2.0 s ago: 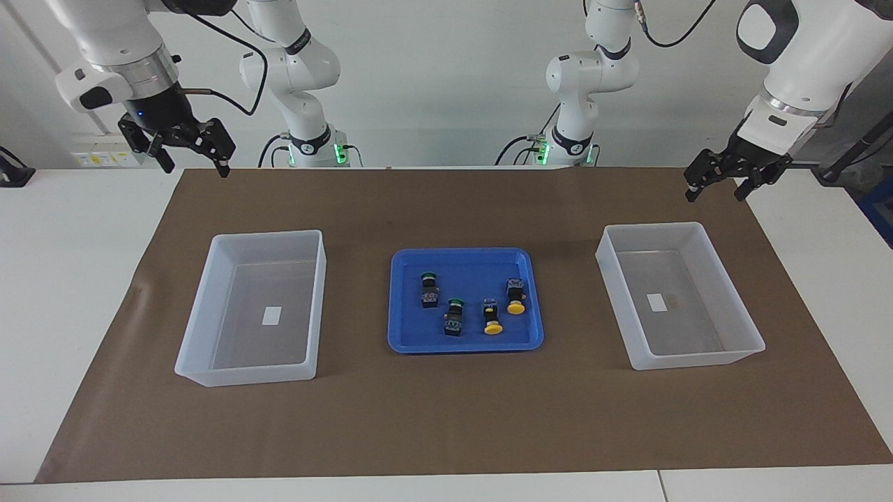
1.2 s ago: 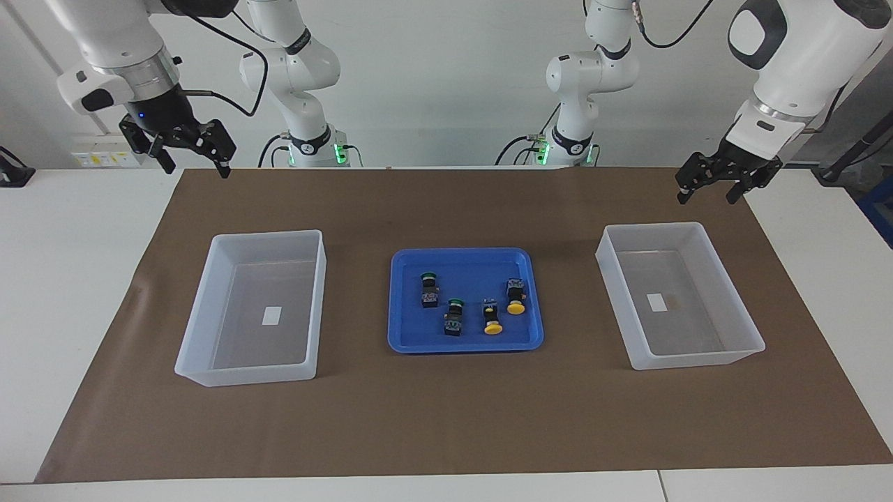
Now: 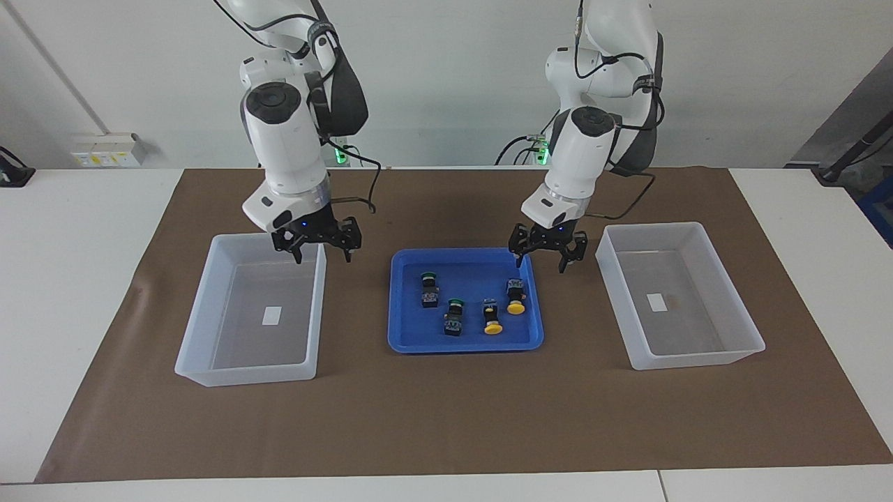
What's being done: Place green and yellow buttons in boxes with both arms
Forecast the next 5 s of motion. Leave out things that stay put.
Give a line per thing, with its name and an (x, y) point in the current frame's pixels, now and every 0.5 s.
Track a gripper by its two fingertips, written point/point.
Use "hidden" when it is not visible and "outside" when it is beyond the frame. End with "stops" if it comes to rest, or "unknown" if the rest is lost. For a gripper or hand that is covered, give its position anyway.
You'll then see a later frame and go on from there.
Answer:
green push button: (430, 290) (430, 290) (430, 290) (430, 290) (427, 291) (408, 287) (321, 297) (265, 319) (251, 327) stops
yellow push button: (515, 296) (515, 296) (515, 296) (513, 297) (555, 298) (640, 308) (698, 322) (680, 339) (659, 343) stops
robot's left gripper: (520, 267)/(559, 271) (496, 287)/(533, 291) (490, 287)/(524, 290) (496, 288)/(512, 289) (534, 287)/(551, 286) (625, 298)/(643, 296) (681, 310)/(700, 308) (664, 333)/(682, 332) (649, 340)/(681, 339) (649, 317)/(694, 317) (580, 301)/(623, 304)
robot's right gripper: (302, 261)/(348, 260) (375, 278)/(416, 273) (398, 285)/(434, 279) (405, 290)/(438, 285) (418, 291)/(432, 289) (411, 279)/(424, 278) (310, 292)/(325, 291) (249, 313)/(264, 312) (239, 322)/(264, 319) (246, 310)/(292, 302) (349, 294)/(393, 292)

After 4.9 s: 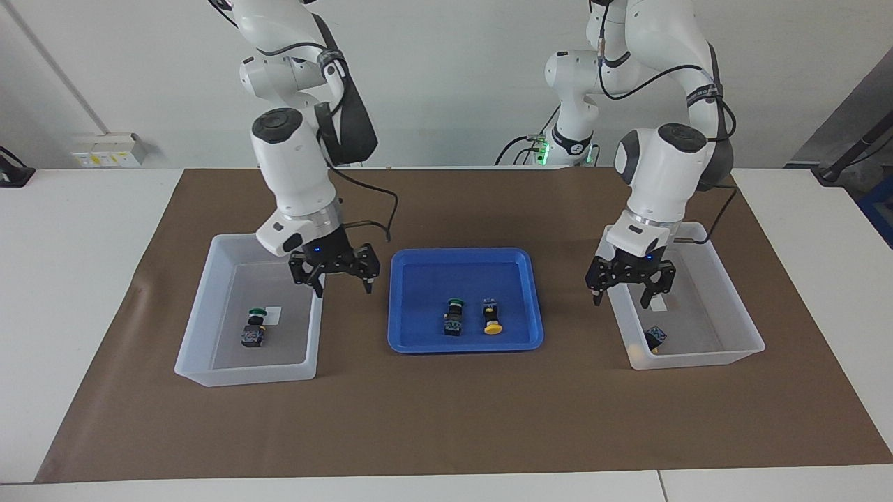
green push button: (453, 317) (453, 317) (453, 317) (453, 317) (453, 317) (453, 317) (443, 316) (384, 306) (293, 298) (278, 300) (284, 300)
yellow push button: (491, 317) (491, 317) (494, 317) (508, 318) (566, 318) (646, 323) (681, 332) stops
robot's left gripper: (599, 304)/(643, 306) (514, 297)/(554, 299) (480, 310)/(514, 309) (491, 313)/(504, 312) (551, 310)/(565, 308) (635, 316)/(649, 315) (695, 316)/(711, 318) (683, 335)/(699, 337) (683, 329)/(721, 334) (680, 284)/(725, 284) (651, 263)/(695, 260)
robot's right gripper: (324, 295)/(368, 291) (408, 300)/(448, 301) (415, 311)/(455, 312) (415, 311)/(455, 312) (426, 315)/(466, 314) (440, 321)/(476, 318) (448, 324)/(465, 323) (378, 302)/(398, 301) (268, 300)/(288, 296) (272, 304)/(291, 300) (262, 304)/(298, 297)

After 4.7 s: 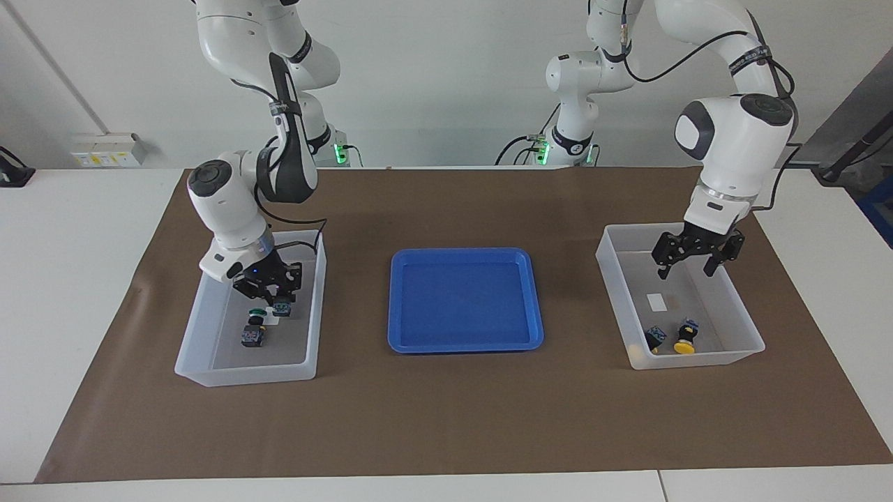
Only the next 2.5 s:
robot's left gripper: (665, 276)/(707, 273) (662, 232)/(708, 229) (674, 197)/(721, 194) (667, 184)/(713, 181) (671, 185)/(716, 182) (676, 190)/(723, 187)
robot's right gripper: (272, 304)/(292, 300) (252, 300)/(295, 292) (222, 260)/(270, 259) (179, 207)/(227, 212) (172, 195)/(220, 201) (172, 191)/(222, 196)

